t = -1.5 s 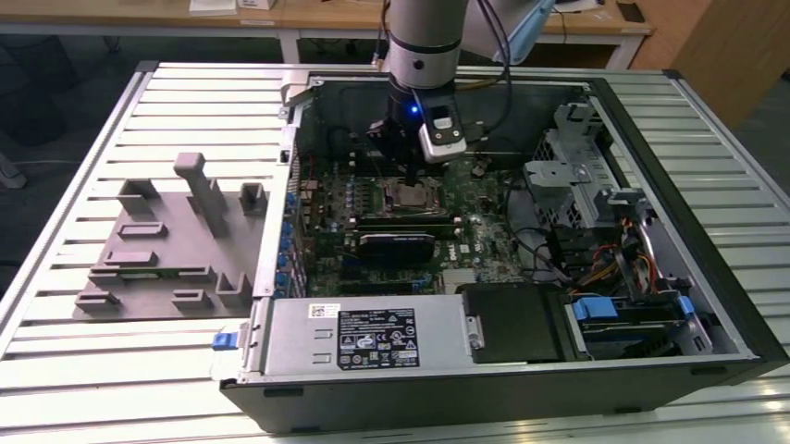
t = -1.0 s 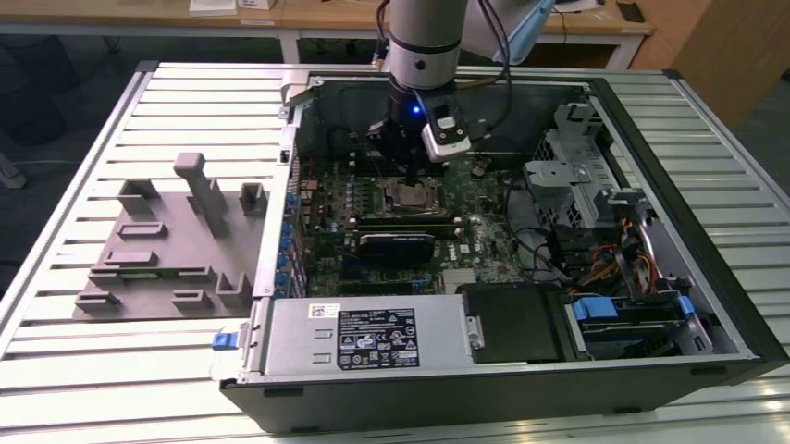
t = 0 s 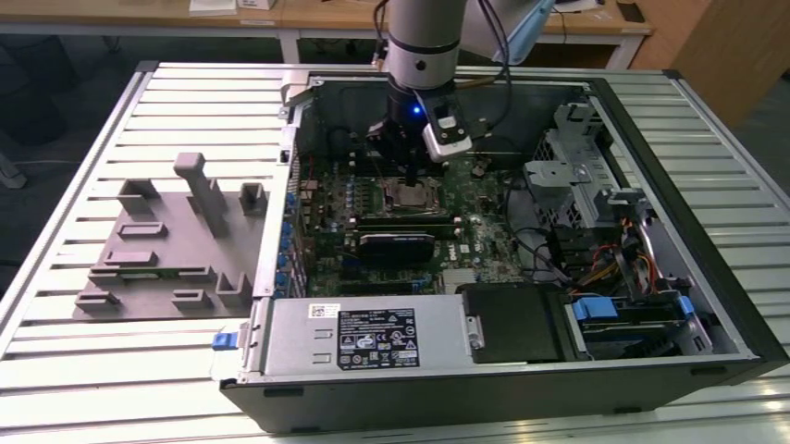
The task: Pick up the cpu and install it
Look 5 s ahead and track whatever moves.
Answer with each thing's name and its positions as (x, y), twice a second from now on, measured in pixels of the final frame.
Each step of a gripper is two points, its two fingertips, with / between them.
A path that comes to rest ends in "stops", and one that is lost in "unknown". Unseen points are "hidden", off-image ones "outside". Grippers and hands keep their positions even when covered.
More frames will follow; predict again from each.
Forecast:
gripper: (412, 183)/(411, 183) (412, 183)/(411, 183) (409, 184)/(408, 184) (404, 184)/(404, 184) (402, 184)/(401, 184) (398, 185)/(398, 185) (397, 186)/(396, 186) (395, 189)/(395, 189) stops

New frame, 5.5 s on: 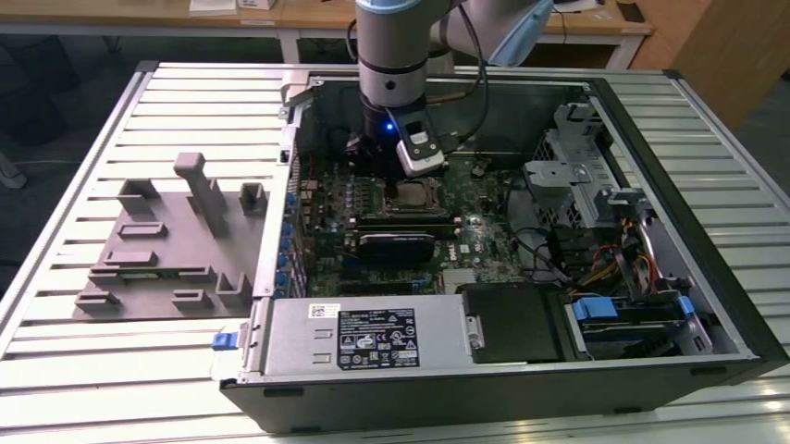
gripper: (392, 193)/(391, 193) (391, 194)/(391, 194) (389, 194)/(388, 194) (387, 194)/(387, 194) (387, 192)/(387, 192) (387, 188)/(387, 188) (387, 184)/(387, 184) (387, 182)/(387, 182) (390, 182)/(389, 182) (401, 182)/(400, 182) (408, 182)/(408, 182)

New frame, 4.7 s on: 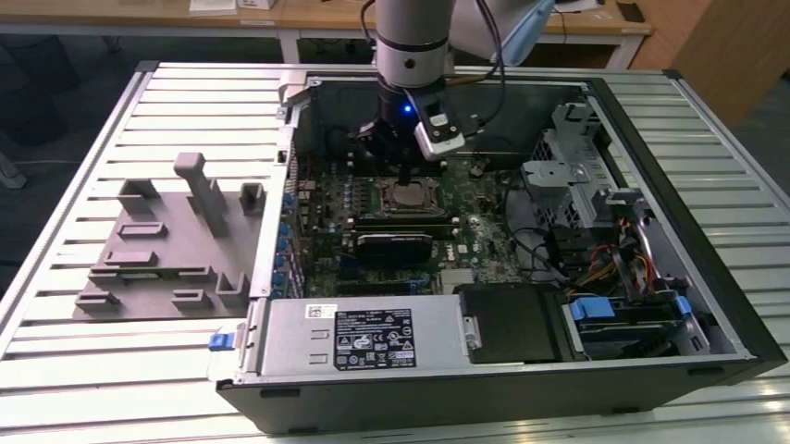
gripper: (405, 182)/(405, 182) (409, 181)/(408, 181) (409, 176)/(409, 176) (410, 171)/(409, 171) (410, 170)/(409, 170) (410, 170)/(409, 170) (410, 170)/(409, 170) (406, 170)/(405, 170) (400, 170)/(400, 170) (396, 170)/(396, 170) (392, 170)/(391, 170)

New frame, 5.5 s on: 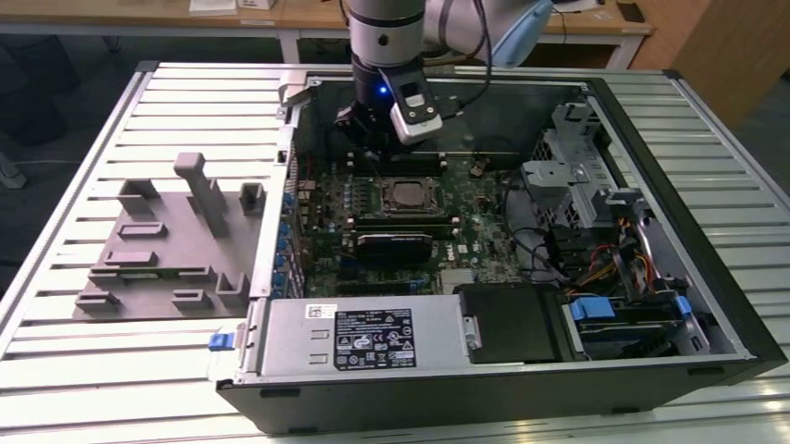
gripper: (387, 170)/(386, 170) (381, 170)/(381, 170) (374, 171)/(374, 171) (367, 171)/(367, 171) (361, 171)/(360, 170) (356, 169)/(356, 169) (355, 164)/(354, 164) (353, 158)/(353, 158) (353, 153)/(352, 153) stops

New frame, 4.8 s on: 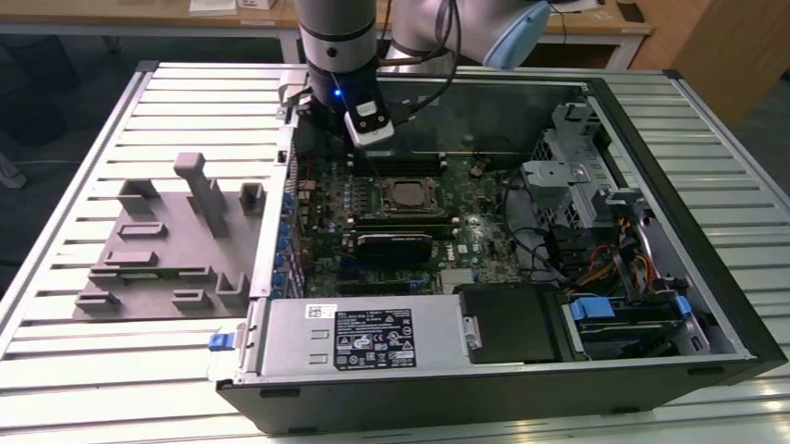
metal CPU socket lever: (373, 165) (376, 164) (378, 163) (381, 162) (384, 162) (395, 166) (402, 169) stops
gripper: (353, 149)/(352, 149) (355, 149)/(355, 149) (361, 149)/(361, 149) (370, 149)/(369, 149) (379, 149)/(379, 149) (389, 149)/(388, 149) (395, 149)/(395, 149) stops

